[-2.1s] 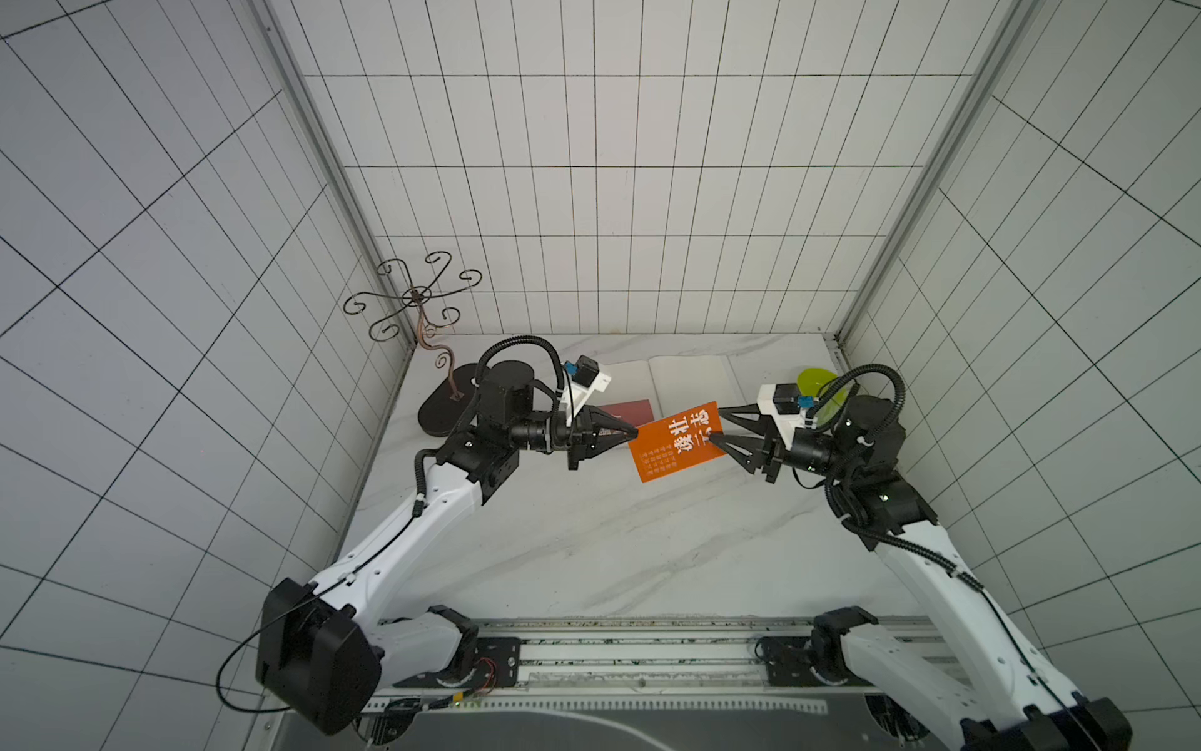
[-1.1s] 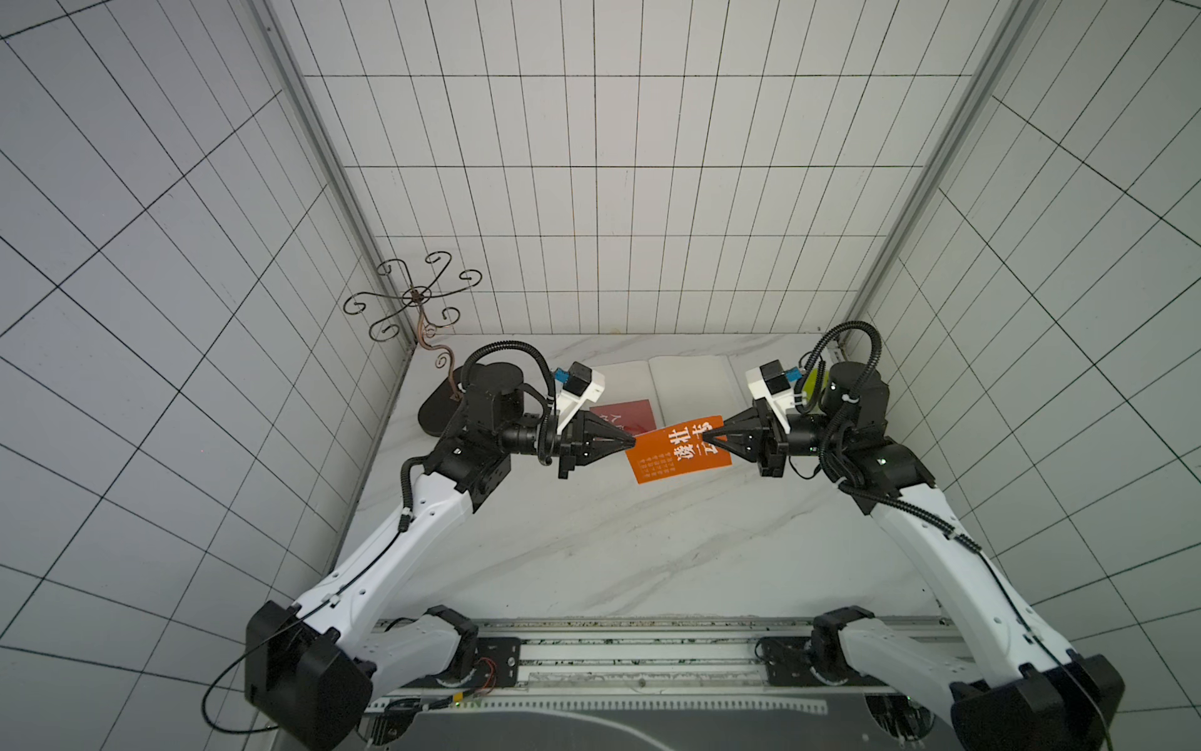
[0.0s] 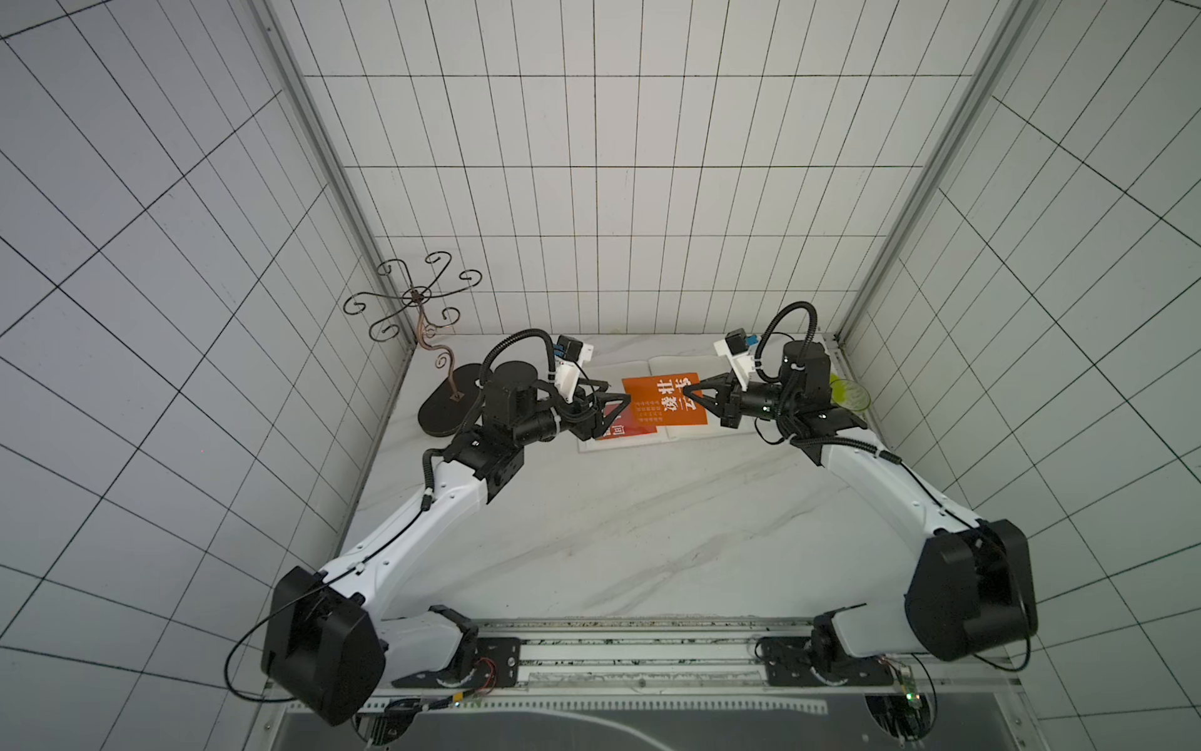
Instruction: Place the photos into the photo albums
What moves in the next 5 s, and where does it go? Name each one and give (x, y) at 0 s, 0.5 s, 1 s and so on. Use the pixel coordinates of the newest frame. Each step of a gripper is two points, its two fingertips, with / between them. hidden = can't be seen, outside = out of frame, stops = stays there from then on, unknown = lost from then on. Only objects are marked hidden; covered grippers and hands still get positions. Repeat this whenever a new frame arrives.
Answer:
orange photo card: (664, 400) (668, 370) (683, 362) (683, 369) (680, 371) (673, 376) (666, 377) (659, 377) stops
robot's left gripper: (607, 385)/(628, 397) (604, 378)/(628, 384) (618, 379)/(640, 380) (617, 408)/(636, 406) (608, 412)/(626, 409) (597, 409)/(615, 405) (573, 407)/(591, 403) (573, 403)/(591, 399) (570, 402)/(588, 398) stops
robot's right gripper: (684, 389)/(685, 388) (684, 359)/(685, 359) (699, 353)/(699, 353) (700, 362)/(700, 362) (697, 362)/(698, 363) (692, 368)/(693, 368) (683, 371)/(684, 372) (672, 370)/(673, 370) (666, 363)/(674, 368) (676, 348)/(682, 351) (677, 360)/(683, 363)

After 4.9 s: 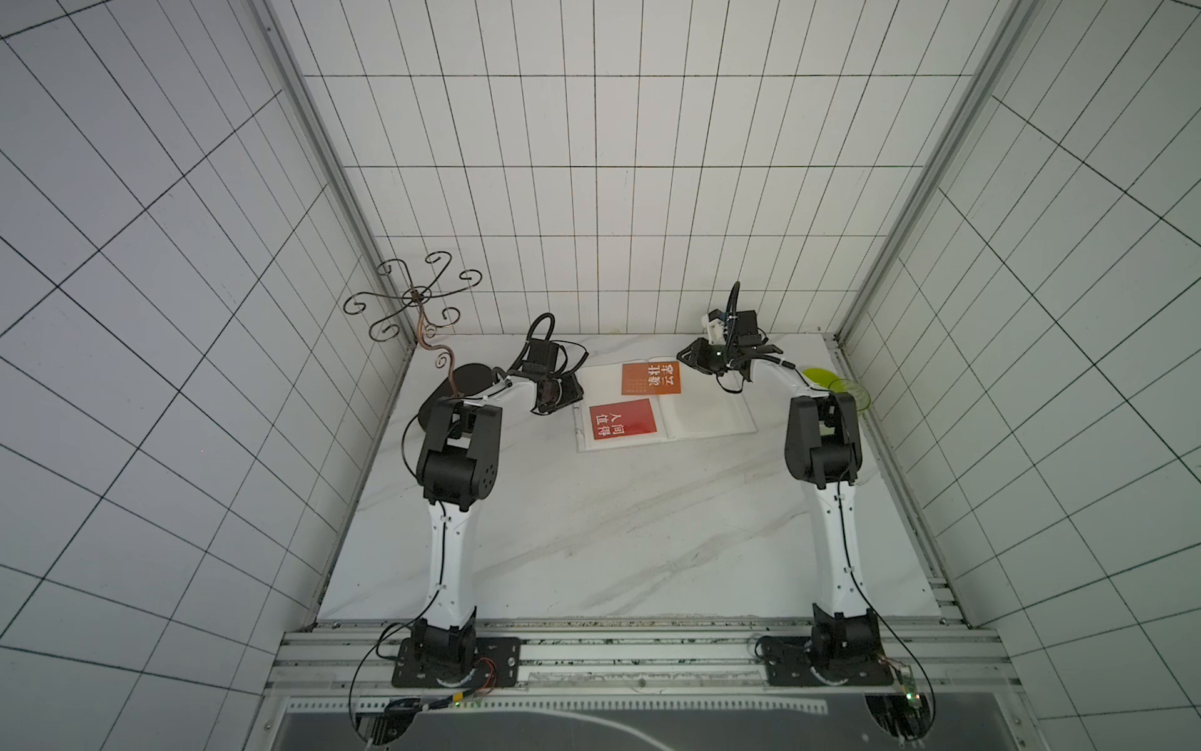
orange photo card: (651, 377) (649, 379) (636, 381) (618, 385) (616, 385) (616, 385) (616, 385) (617, 385) (620, 389) (626, 393) (629, 394)
red photo card: (623, 419) (623, 419) (623, 419) (623, 419) (623, 421) (624, 421) (625, 421) (626, 422) (633, 426) (643, 430) (646, 432)
robot's left gripper: (567, 400)/(583, 393) (567, 400)/(584, 393) (570, 399)/(585, 392) (572, 399)/(587, 391) (572, 399)/(587, 391) (572, 409)/(586, 399) (575, 409)/(588, 398) (578, 409)/(590, 398) (583, 414)/(593, 401) (593, 419)/(601, 406) (584, 417)/(594, 404)
robot's right gripper: (678, 355)/(684, 358) (672, 368)/(675, 369) (654, 368)/(658, 370) (631, 371)/(636, 374) (636, 355)/(648, 363) (651, 366)/(665, 371) (639, 395)/(655, 399) (639, 398)/(654, 401) (641, 399)/(655, 402) (637, 406)/(649, 409) (651, 408)/(668, 411)

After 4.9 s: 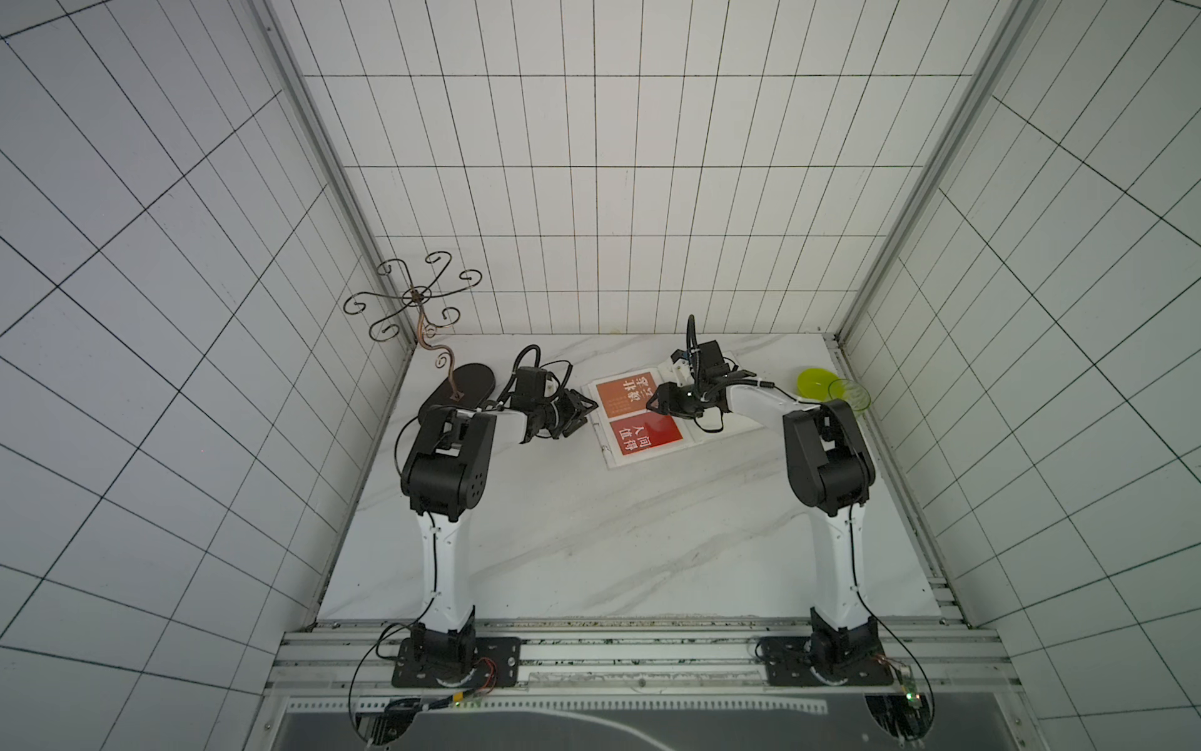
orange photo card: (629, 394) (630, 393) (631, 391) (627, 392) (617, 398) (604, 407) (581, 437) (564, 457) (554, 462) (555, 454) hidden
white photo album: (676, 406) (677, 406) (677, 404) (674, 404) (665, 409) (653, 417) (636, 447) (620, 465) (612, 473) (618, 467) (623, 465)
red photo card: (646, 432) (646, 430) (646, 429) (644, 429) (638, 435) (629, 443) (607, 478) (591, 498) (580, 505) (576, 499) hidden
robot's left gripper: (586, 419)/(596, 406) (589, 410)/(600, 398) (592, 407)/(602, 394) (603, 413)/(610, 400) (610, 405)/(611, 404) (591, 421)/(591, 420) (566, 450)/(567, 449) (541, 479)/(542, 478) (539, 481)/(544, 475) (544, 443)/(559, 426) (608, 436)/(625, 423)
robot's right gripper: (648, 406)/(664, 409) (653, 406)/(674, 408) (651, 407)/(673, 407) (649, 406)/(668, 407) (644, 408)/(661, 410) (640, 417)/(660, 419) (657, 411)/(680, 412) (683, 437)/(709, 437) (666, 433)/(687, 432) (653, 440)/(671, 440) (658, 453)/(677, 455)

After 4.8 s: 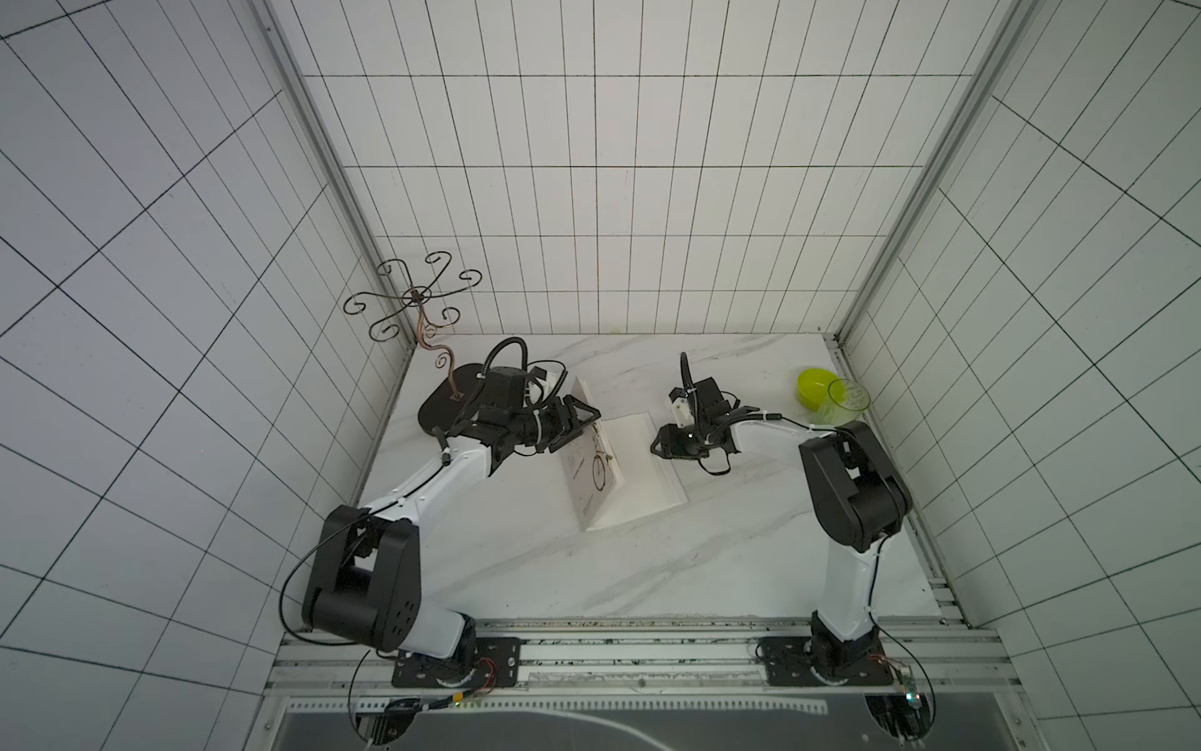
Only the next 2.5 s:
robot's left gripper: (583, 429)/(599, 414) (613, 423)/(630, 411) (490, 397)/(520, 390) (448, 422)/(473, 414) (465, 408)/(497, 406) (458, 423)/(500, 417)
robot's right gripper: (651, 451)/(667, 452) (692, 421)/(716, 423) (751, 413)/(793, 416) (796, 441)/(837, 449) (787, 436)/(828, 443) (785, 435)/(831, 443)

